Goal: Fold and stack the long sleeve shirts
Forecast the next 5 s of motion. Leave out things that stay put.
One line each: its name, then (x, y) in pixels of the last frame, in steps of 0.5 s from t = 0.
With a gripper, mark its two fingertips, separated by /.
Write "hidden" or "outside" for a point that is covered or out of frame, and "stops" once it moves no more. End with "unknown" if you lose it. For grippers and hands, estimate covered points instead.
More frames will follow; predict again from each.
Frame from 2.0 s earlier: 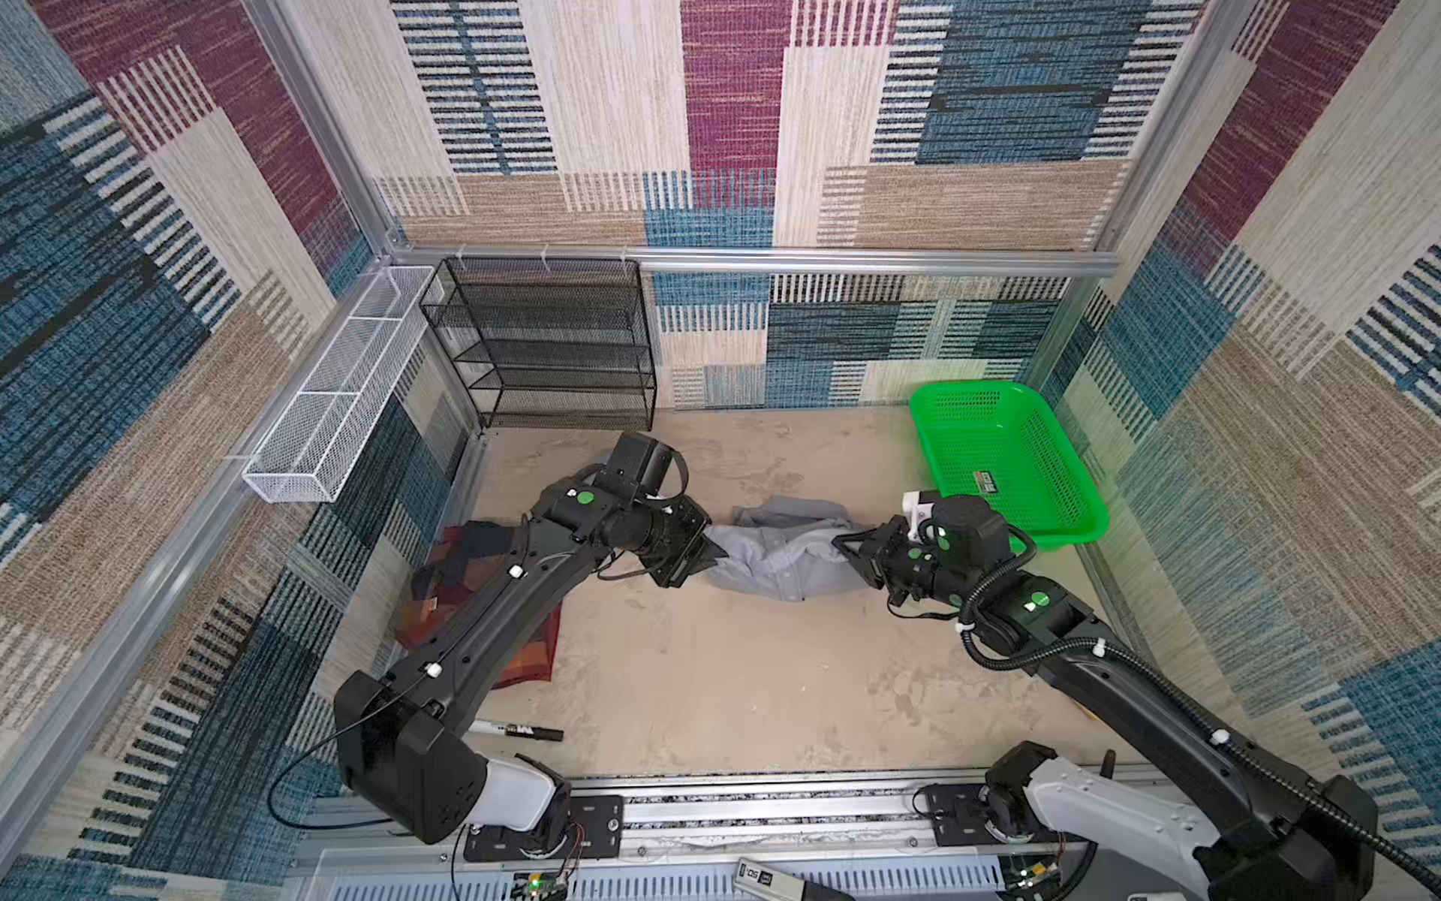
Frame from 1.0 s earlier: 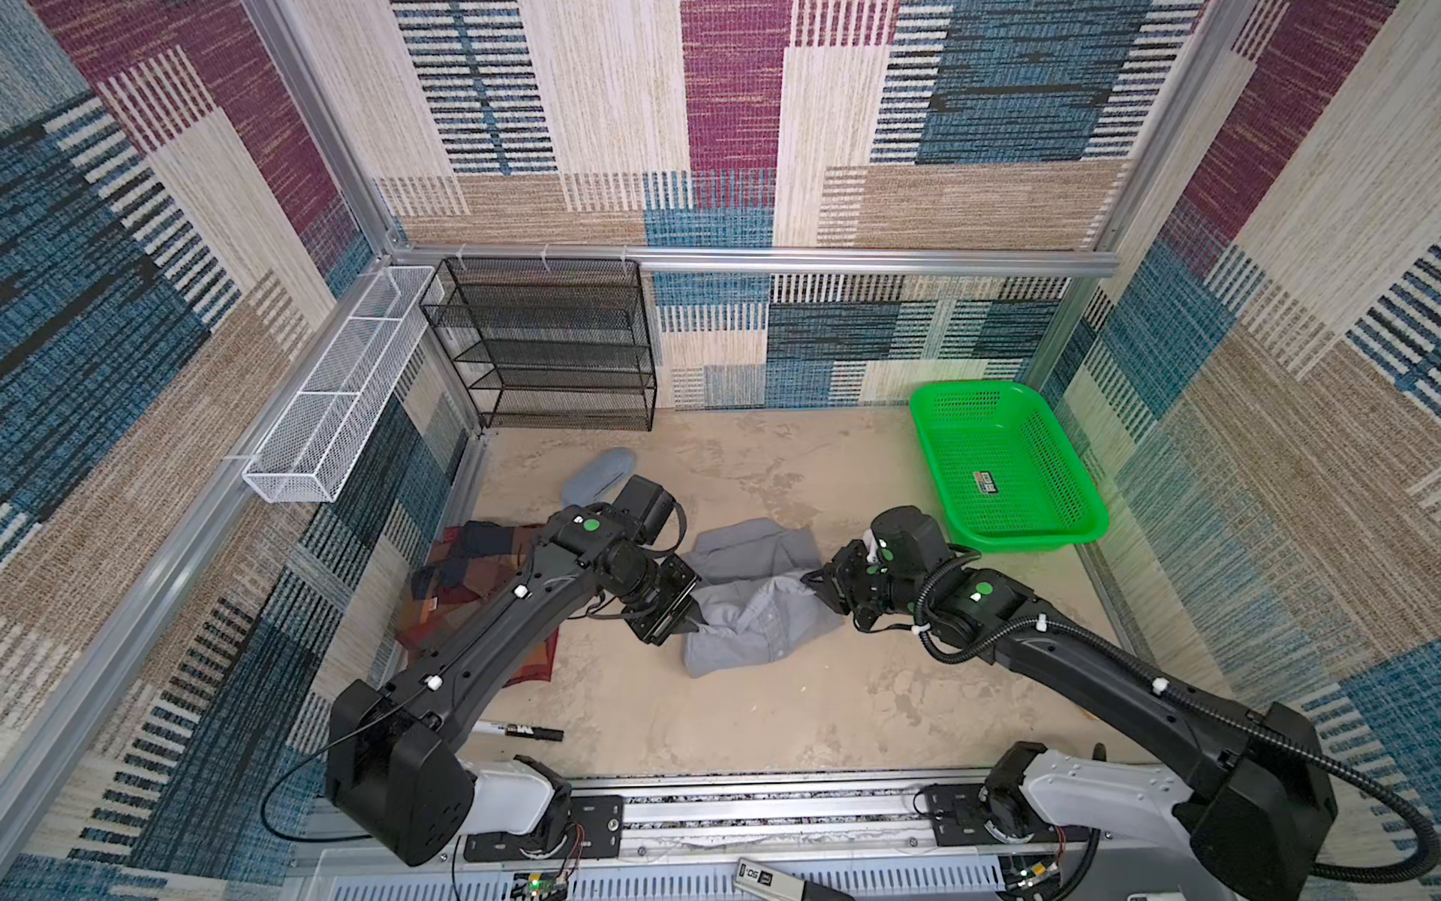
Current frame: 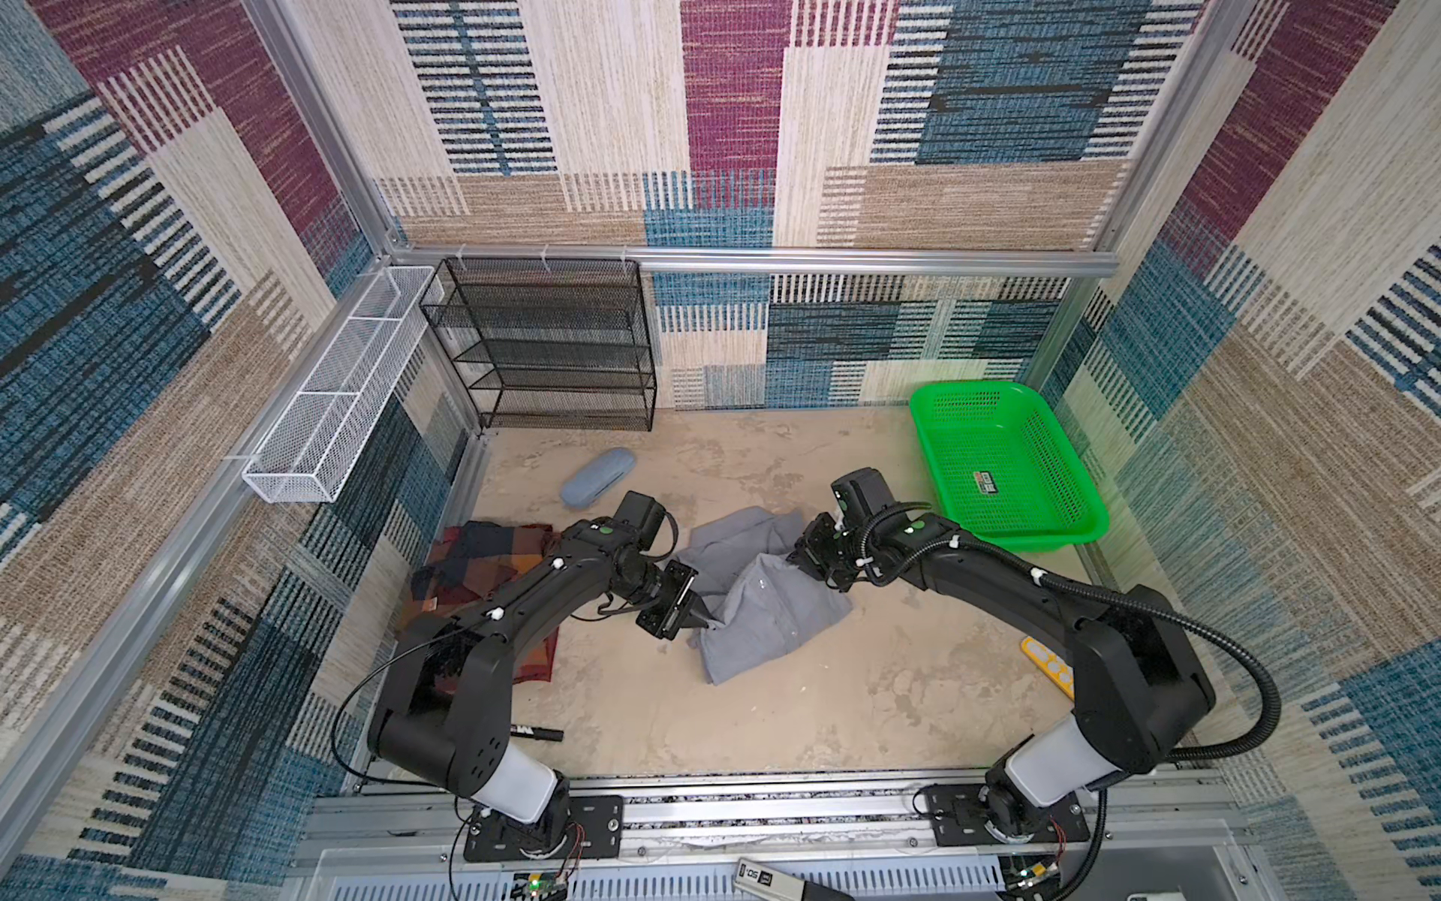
grey long sleeve shirt: (761, 592) (758, 581) (756, 570) (754, 560) (754, 554) (753, 554) (755, 559) (720, 618) (717, 632) (716, 637) (731, 642)
robot's left gripper: (713, 625)/(715, 622) (702, 584)/(703, 581) (696, 565)/(697, 562) (691, 549)/(700, 531) (694, 512)/(704, 495) (675, 491)/(689, 475) (656, 600)/(674, 589) (644, 639)/(660, 629) (591, 600)/(609, 592) (580, 617)/(597, 610) (601, 617)/(617, 610)
robot's right gripper: (790, 557)/(791, 559) (778, 544)/(779, 546) (775, 534)/(790, 548) (784, 496)/(809, 514) (767, 499)/(796, 503) (759, 512)/(787, 510) (777, 542)/(805, 542) (740, 632)/(769, 639) (705, 576)/(744, 573) (699, 611)/(721, 605) (725, 605)/(727, 604)

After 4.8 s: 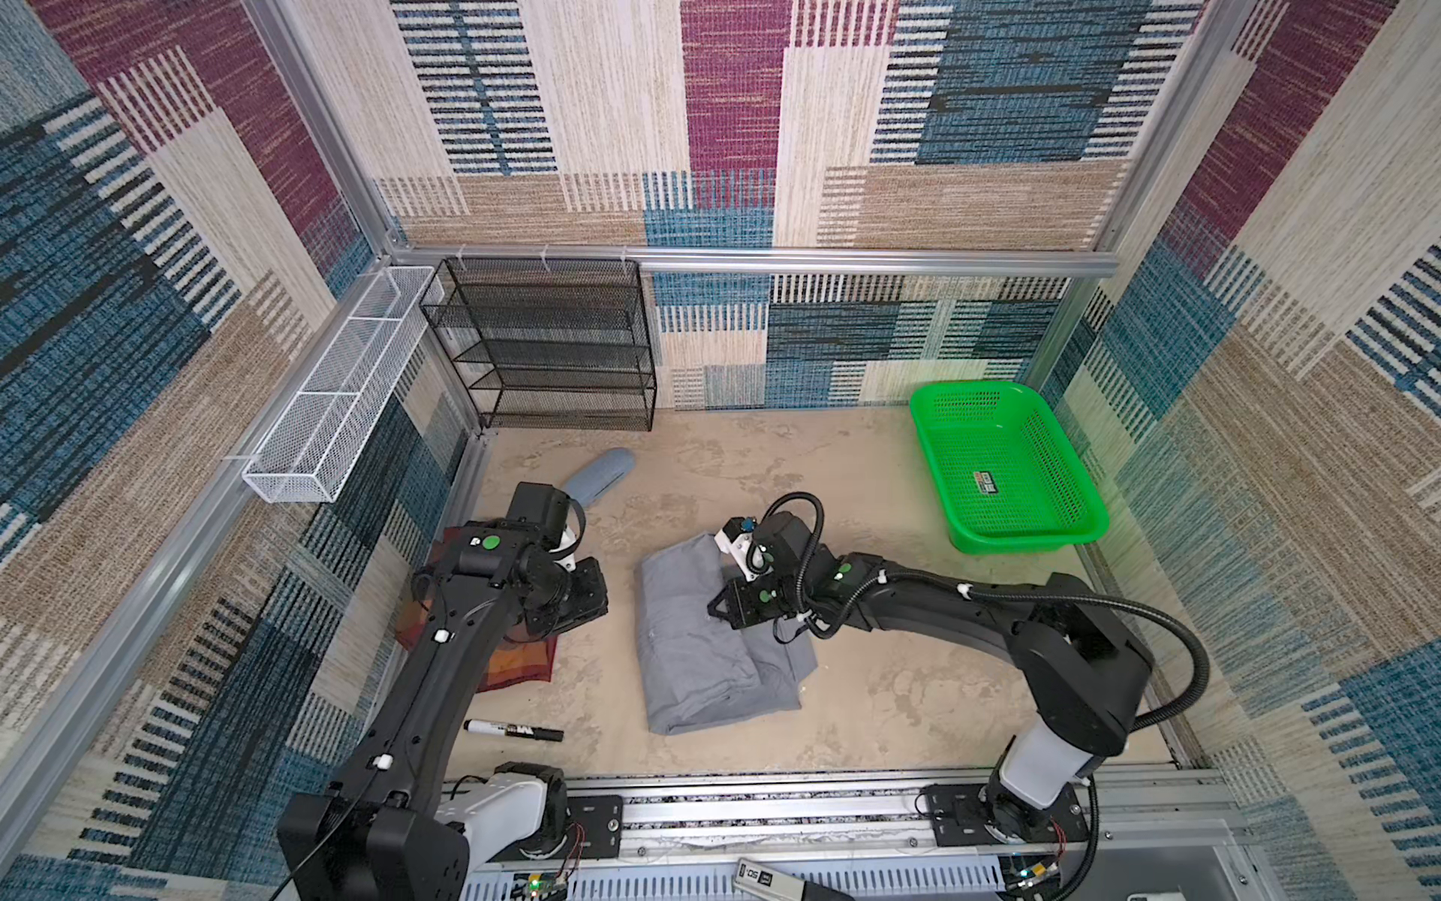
grey long sleeve shirt: (716, 637) (752, 650) (782, 660) (787, 660) (795, 662) (795, 667) (793, 670) (793, 671) (792, 668) (791, 661) (790, 653)
robot's left gripper: (590, 616)/(606, 609) (614, 623)/(630, 615) (639, 629)/(654, 624) (653, 624)/(668, 620) (714, 619)/(727, 617) (742, 643)/(754, 642) (751, 663)/(761, 662) (753, 667)/(763, 665) (764, 693)/(773, 692) (771, 699)/(779, 697) (771, 657)/(779, 654)
robot's right gripper: (709, 610)/(711, 609) (761, 620)/(762, 620) (813, 655)/(815, 655) (807, 657)/(808, 657) (817, 648)/(844, 655) (849, 656)/(885, 669) (837, 668)/(872, 680) (843, 679)/(874, 691) (833, 672)/(859, 681) (826, 669)/(833, 671) (825, 639)/(826, 639)

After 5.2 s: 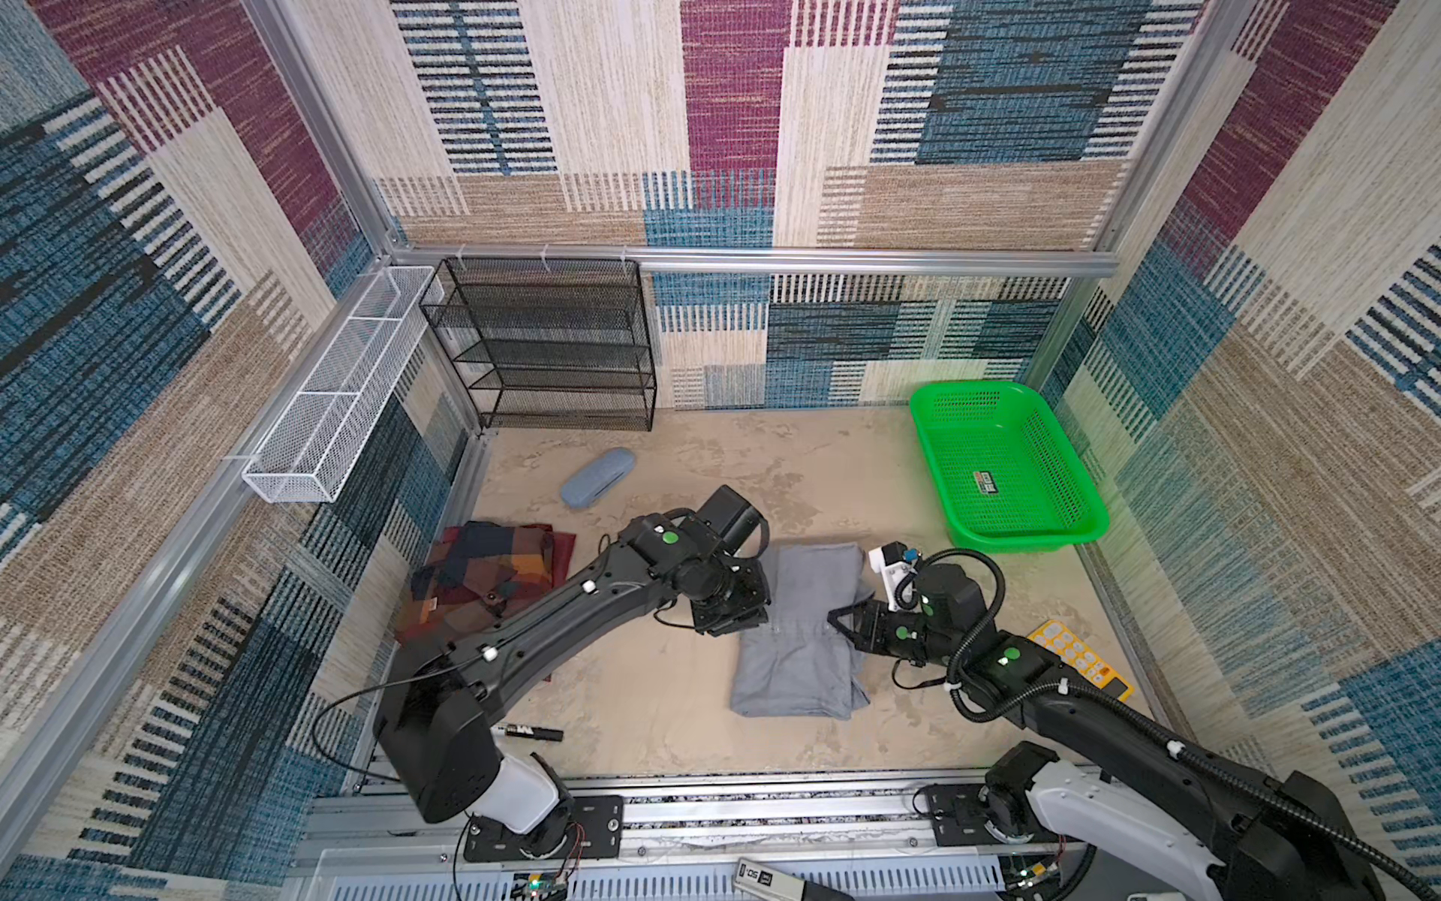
grey long sleeve shirt: (797, 631) (844, 563) (806, 570) (754, 624) (687, 649) (687, 654) (685, 658) (681, 661) (680, 664) stops
robot's left gripper: (758, 621)/(767, 617) (649, 576)/(659, 569) (661, 615)/(668, 608) (623, 648)/(631, 641) (601, 679)/(610, 673) (592, 696)/(601, 690) (548, 694)/(557, 686) (559, 740)/(567, 730) (586, 730)/(597, 717) (601, 716)/(614, 700) (597, 724)/(610, 708)
robot's right gripper: (829, 618)/(831, 618) (842, 543)/(846, 543) (796, 535)/(799, 534) (702, 605)/(704, 603) (640, 682)/(655, 666) (614, 705)/(646, 672) (652, 597)/(683, 578) (659, 623)/(669, 617) (646, 660)/(672, 641) (699, 611)/(725, 593) (738, 625)/(739, 624)

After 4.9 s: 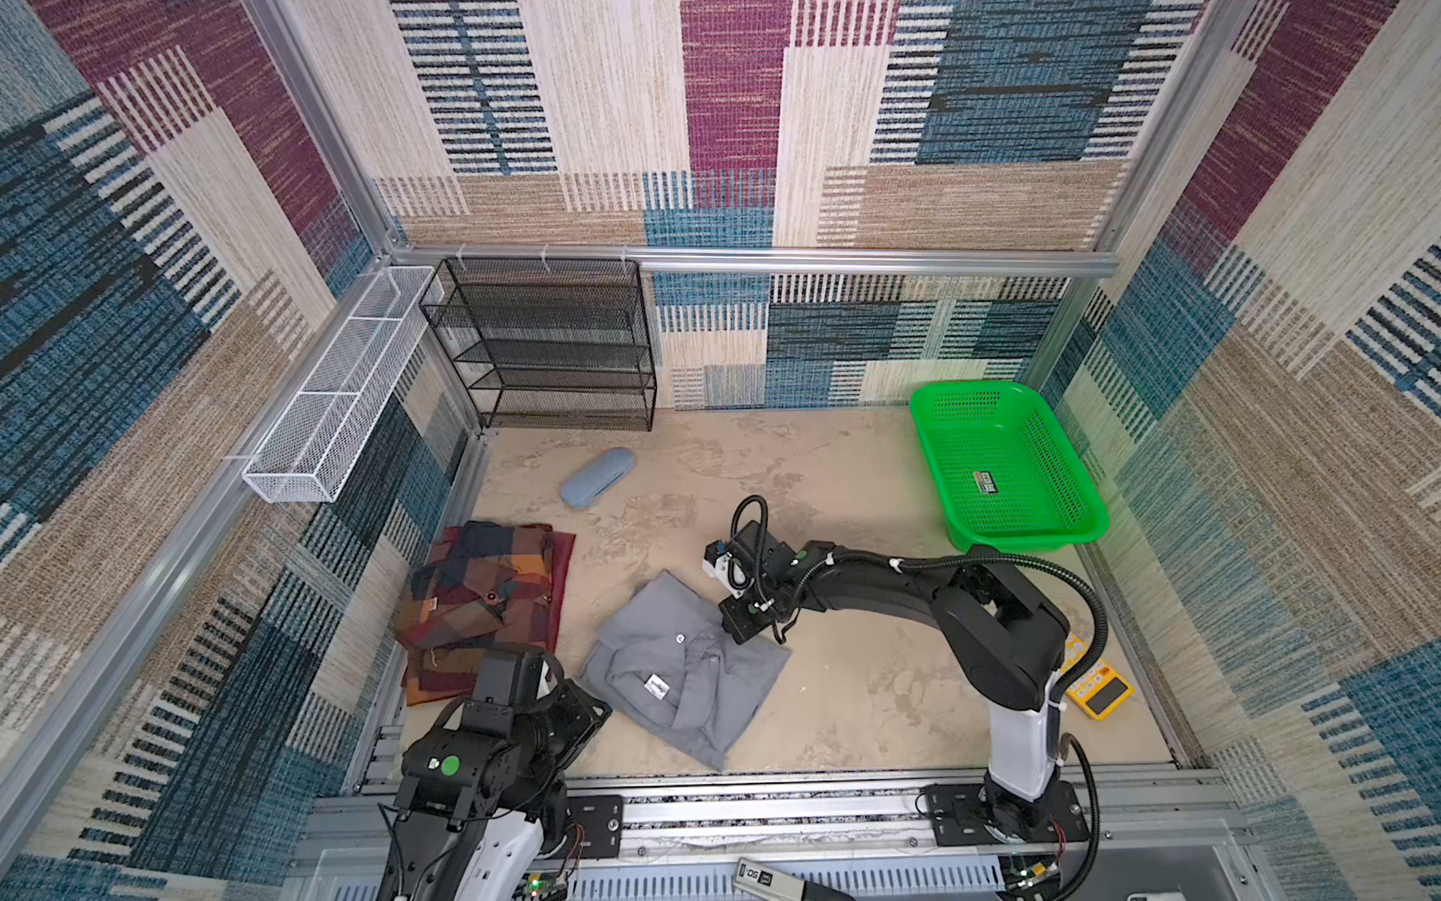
grey long sleeve shirt: (684, 669) (730, 665) (754, 662) (754, 662) (750, 662) (746, 662) (724, 665) (649, 616) (545, 588) (506, 588) (495, 586)
robot's left gripper: (596, 725)/(610, 709) (629, 687)/(643, 674) (669, 662)/(686, 653) (679, 664)/(697, 655) (681, 677)/(702, 669) (654, 678)/(687, 670) (693, 673)/(701, 671) (648, 591)/(653, 589) (530, 571)/(536, 568) (473, 571)/(479, 569) (454, 575)/(460, 573)
robot's right gripper: (730, 627)/(731, 626) (798, 664)/(824, 663) (806, 643)/(846, 646) (781, 655)/(811, 654) (776, 655)/(801, 653) (774, 655)/(799, 653) (759, 672)/(771, 670) (674, 606)/(675, 605) (546, 583)/(549, 582) (511, 581)/(513, 581) (510, 577)/(512, 577)

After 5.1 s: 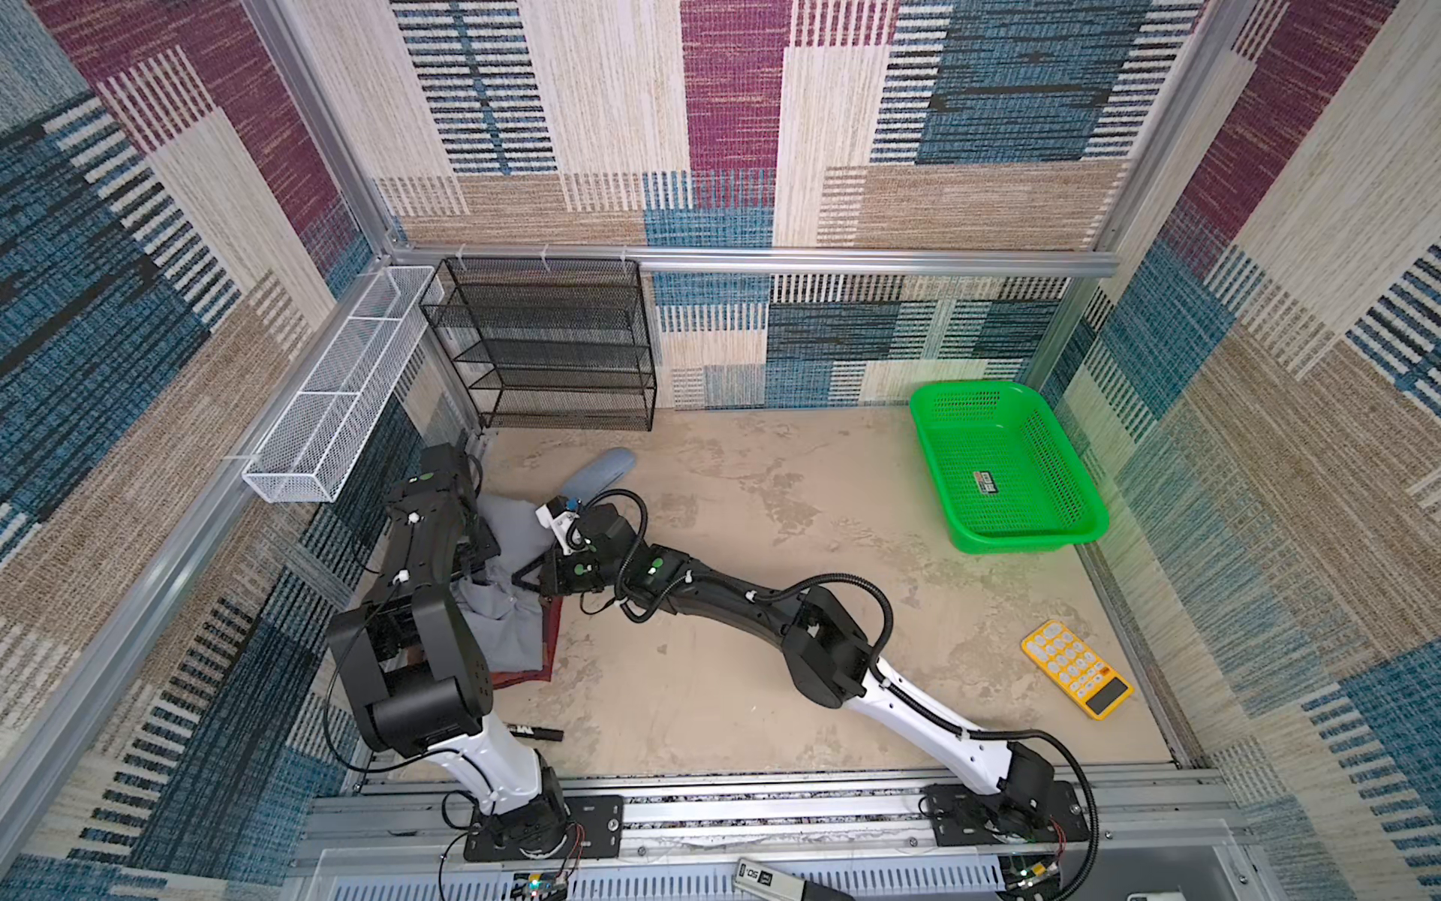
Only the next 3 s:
grey long sleeve shirt: (493, 586) (491, 590) (488, 589) (484, 587) (478, 584) (471, 560) (468, 552)
robot's left gripper: (456, 576)/(462, 574) (416, 570)/(477, 534) (442, 569)/(504, 530) (498, 576)/(559, 551) (530, 589)/(585, 572) (529, 559)/(583, 547) (533, 546)/(588, 537)
robot's right gripper: (512, 579)/(514, 579) (509, 579)/(520, 579) (521, 571)/(558, 562) (669, 514)/(727, 490) (923, 543)/(987, 549) (940, 528)/(999, 536) (938, 522)/(997, 529)

